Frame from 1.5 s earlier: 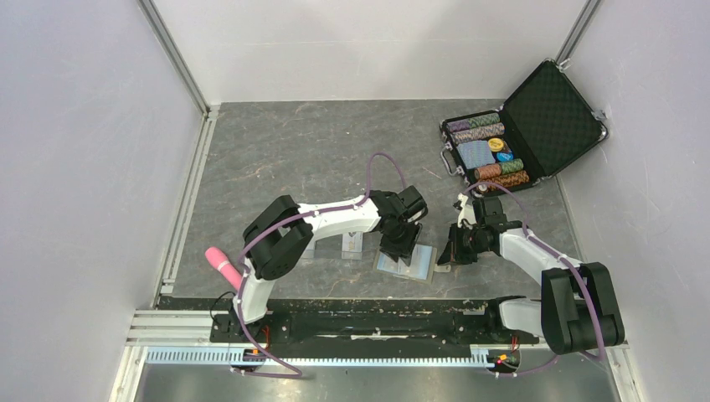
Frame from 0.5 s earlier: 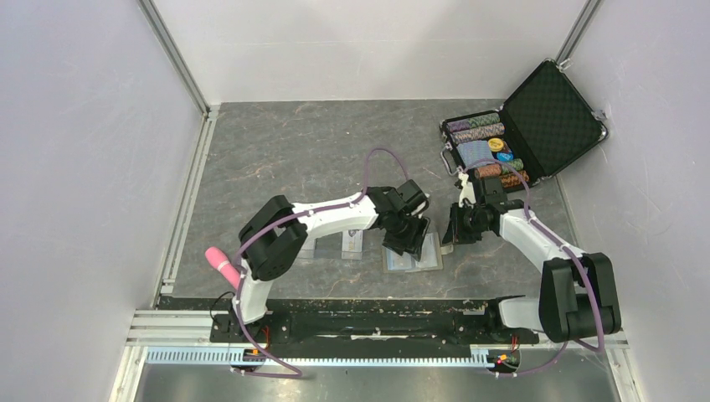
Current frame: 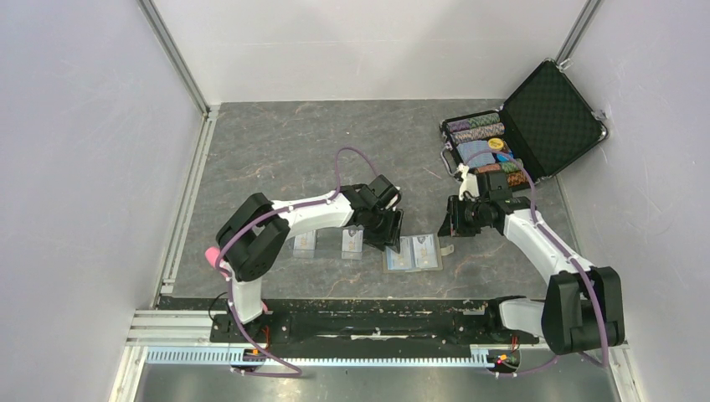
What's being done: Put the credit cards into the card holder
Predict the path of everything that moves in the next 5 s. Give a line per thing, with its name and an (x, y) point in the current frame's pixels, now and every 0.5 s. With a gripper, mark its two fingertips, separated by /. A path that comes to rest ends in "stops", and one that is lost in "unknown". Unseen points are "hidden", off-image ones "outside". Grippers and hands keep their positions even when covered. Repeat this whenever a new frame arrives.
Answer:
robot's left gripper: (385, 249)/(399, 251) (391, 246)/(404, 247) (390, 249)/(402, 249) (388, 249)/(401, 249) (400, 247)/(408, 247) (409, 249)/(418, 249) (428, 249)/(439, 249) (414, 239)/(427, 239) (357, 230)/(370, 226) (335, 244)/(346, 242) (344, 246)/(350, 245)
robot's right gripper: (439, 234)/(444, 234) (424, 247)/(424, 247) (417, 253)/(417, 253) (418, 255)/(418, 255) (415, 257)/(415, 257) (428, 247)/(428, 247) (448, 233)/(448, 233) (444, 232)/(444, 232) (394, 232)/(397, 231) (362, 239)/(367, 239) (361, 242)/(363, 242)

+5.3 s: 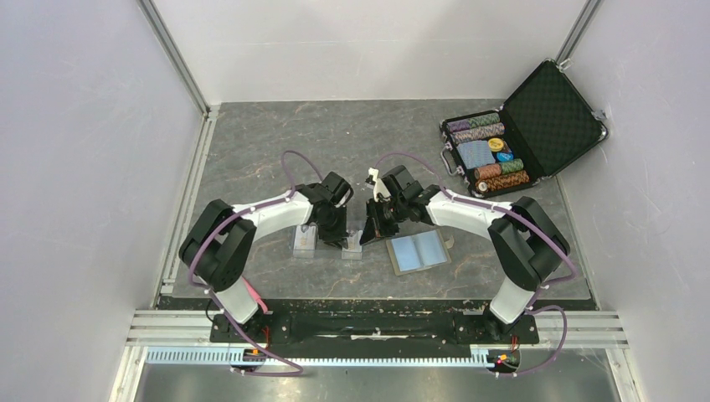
robot's left gripper: (344, 247)/(347, 246) (344, 245)/(346, 245) (346, 244)/(352, 244) (346, 244)/(350, 244) (358, 240)/(359, 240) (349, 240)/(360, 241) (336, 247)/(352, 248) (340, 241)/(357, 241) (339, 249)/(347, 248) (345, 249)/(352, 248) (345, 248)/(346, 248)

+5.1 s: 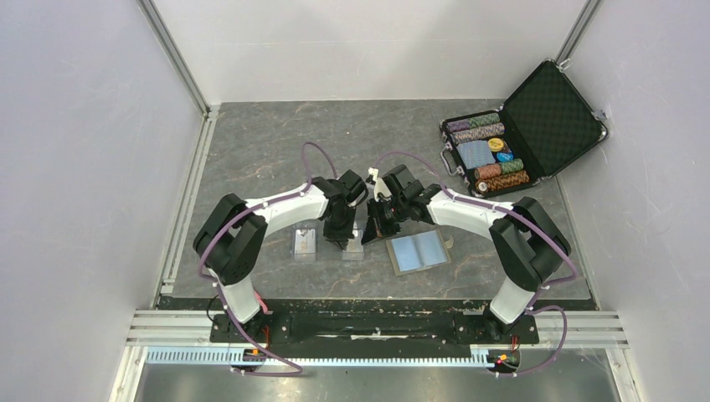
white credit card: (353, 241) (353, 241) (350, 241) (350, 241) (349, 240) (354, 229) (357, 224) (359, 219) (360, 213) (361, 212) (356, 215)
robot's left gripper: (345, 248)/(345, 248) (346, 246)/(346, 246) (359, 241)/(359, 241) (360, 243)/(362, 243) (357, 241)/(357, 241) (348, 228)/(348, 228) (357, 224)/(366, 223) (351, 219)/(356, 216) (352, 209)/(352, 209) (353, 208)/(353, 208) (348, 213)/(348, 213)
robot's right gripper: (364, 242)/(364, 242) (364, 242)/(364, 242) (364, 242)/(364, 242) (364, 242)/(364, 242) (364, 241)/(365, 241) (369, 217)/(387, 215) (362, 217)/(362, 217) (365, 210)/(365, 210) stops

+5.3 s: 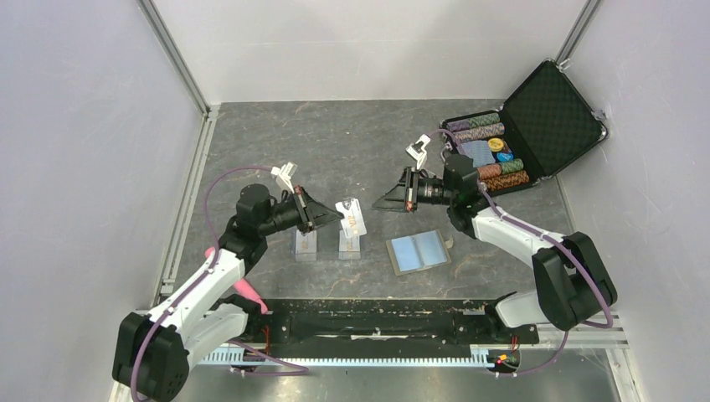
robot's right gripper: (373, 206)/(373, 206) (368, 213)/(371, 214) (364, 221)/(364, 221) (368, 220)/(368, 220) (366, 223)/(371, 226) (356, 222)/(359, 225) (357, 224)/(364, 228) (353, 224)/(355, 225) (353, 223)/(355, 225) (352, 221)/(354, 223) (354, 226)/(357, 229)

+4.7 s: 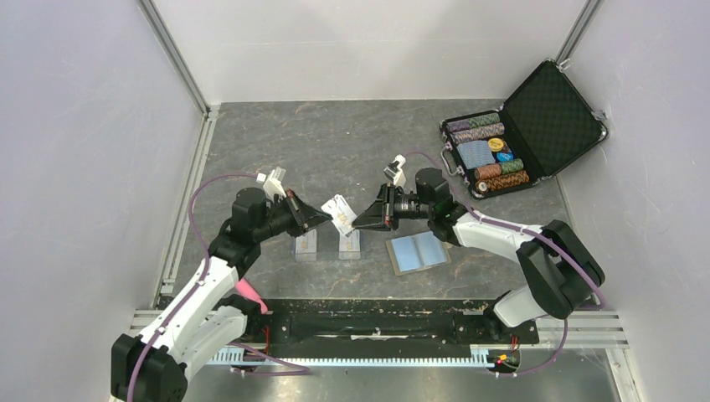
white credit card: (341, 214) (339, 217) (339, 217) (338, 215) (339, 214) (342, 212) (345, 217) (357, 219) (363, 220) (384, 223) (421, 230)
white credit card: (338, 215) (337, 218) (337, 218) (337, 216) (336, 214) (337, 217) (335, 224) (337, 237) stops
robot's left gripper: (330, 216)/(330, 216) (330, 216)/(330, 216) (330, 216)/(330, 216) (330, 214)/(330, 214) (329, 213)/(329, 213) (331, 216)/(331, 216) (328, 221)/(328, 221) (325, 239)/(325, 239) (324, 237)/(331, 232) (361, 232)/(367, 230) (397, 255)/(400, 255)
robot's right gripper: (353, 223)/(355, 224) (353, 224)/(356, 228) (353, 229)/(359, 235) (349, 222)/(352, 226) (351, 225)/(351, 226) (347, 218)/(347, 218) (350, 225)/(350, 225) (367, 226)/(367, 226) (371, 228)/(371, 228) (393, 220)/(393, 220) (435, 237)/(435, 237)

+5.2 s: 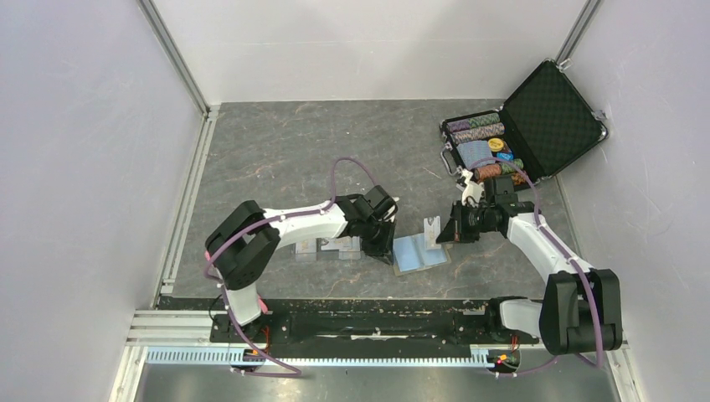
white credit card: (433, 232) (428, 245) (422, 251) (422, 250) (423, 245) (419, 250) (416, 252) (411, 255) stops
robot's left gripper: (391, 262)/(392, 262) (382, 267)/(382, 267) (385, 264)/(385, 264) (387, 263)/(387, 263) (387, 263)/(387, 263) (387, 264)/(387, 264) (387, 264)/(387, 264) (387, 264)/(387, 264) (387, 264)/(387, 264) (384, 258)/(388, 259) (375, 229)/(387, 231)
robot's right gripper: (437, 240)/(437, 240) (434, 251)/(434, 251) (429, 257)/(429, 257) (429, 259)/(429, 259) (430, 249)/(430, 249) (425, 255)/(425, 255) (423, 258)/(423, 258) (419, 259)/(419, 259) (409, 264)/(411, 265) (405, 260)/(414, 261) (403, 248)/(421, 249)

